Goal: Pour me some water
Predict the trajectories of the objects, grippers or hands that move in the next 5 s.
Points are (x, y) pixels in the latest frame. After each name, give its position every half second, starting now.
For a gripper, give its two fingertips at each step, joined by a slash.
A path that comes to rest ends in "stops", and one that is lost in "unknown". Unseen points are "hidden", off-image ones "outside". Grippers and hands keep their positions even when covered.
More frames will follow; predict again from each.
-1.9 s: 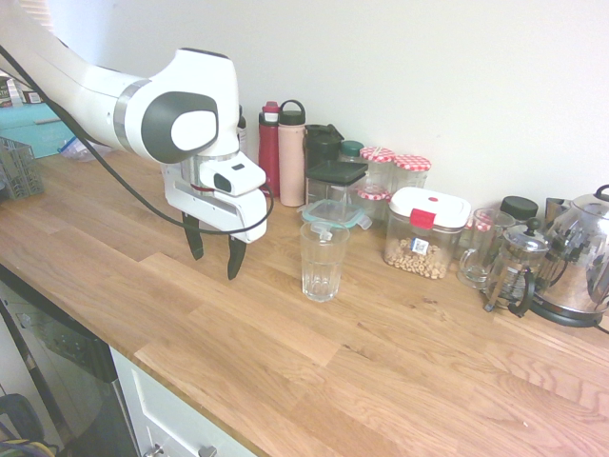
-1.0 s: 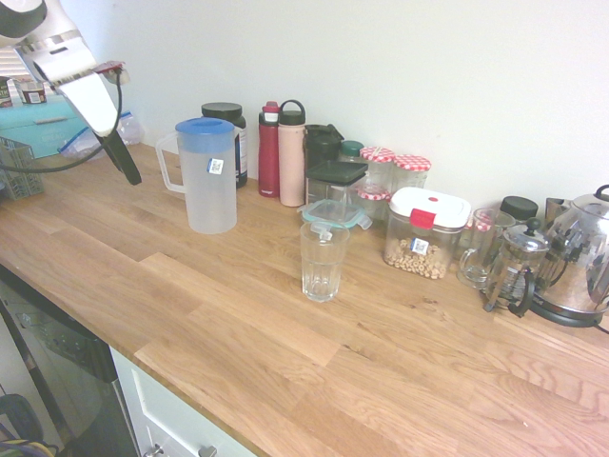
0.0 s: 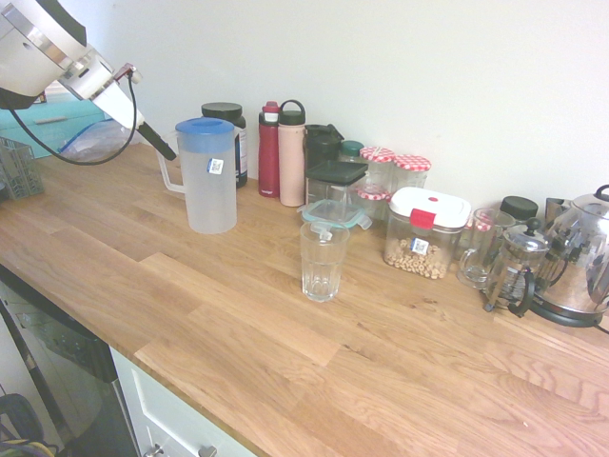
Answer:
translucent pitcher with blue lid: (207, 175) (207, 175) (205, 174) (205, 171) (182, 158) (182, 174) (190, 204) (223, 249) (302, 262) (357, 253) (375, 247)
gripper: (167, 150)/(159, 141) (171, 151)/(164, 142) (169, 150)/(165, 145) (169, 148)/(168, 147) (145, 124)/(144, 123) (147, 140)/(144, 140) (178, 162)/(172, 162) (212, 207)/(206, 206) (313, 224)/(307, 223) (382, 202)/(376, 203) (379, 180)/(374, 182)

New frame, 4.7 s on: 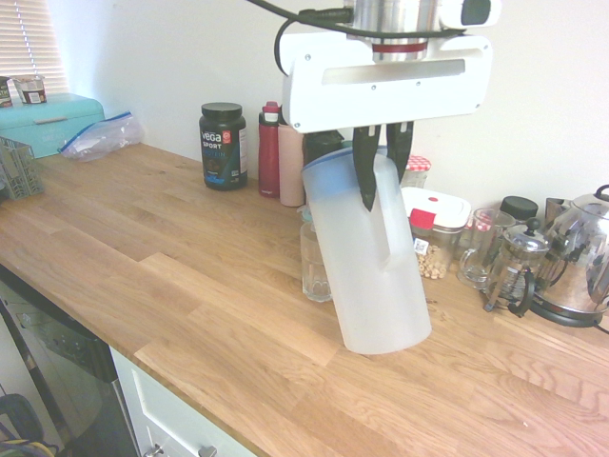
translucent pitcher with blue lid: (366, 249) (379, 246) (377, 249) (385, 253) (389, 253) (390, 217) (386, 212) (342, 204) (261, 157) (192, 123) (166, 121)
gripper: (374, 194)/(369, 195) (373, 182)/(369, 184) (361, 188)/(357, 190) (369, 186)/(366, 188) (370, 188)/(367, 191) (384, 154)/(379, 157) (392, 153)/(386, 154) (356, 198)/(349, 198) (244, 150)/(240, 149) (124, 80)/(122, 81) (135, 95)/(132, 94)

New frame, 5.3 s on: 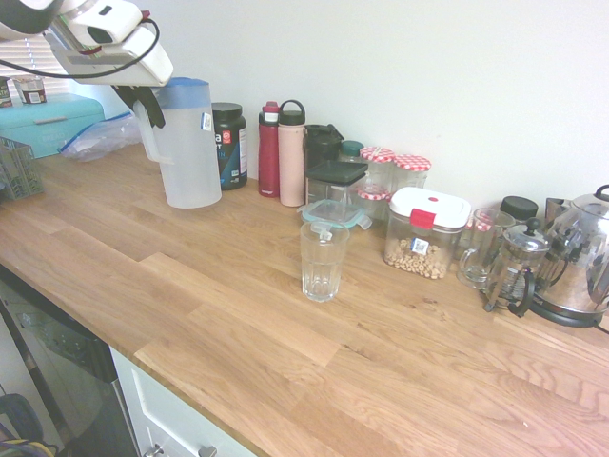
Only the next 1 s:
translucent pitcher with blue lid: (184, 143) (194, 167) (202, 173)
gripper: (154, 117)/(151, 117) (172, 143)/(170, 142) (181, 156)/(179, 155)

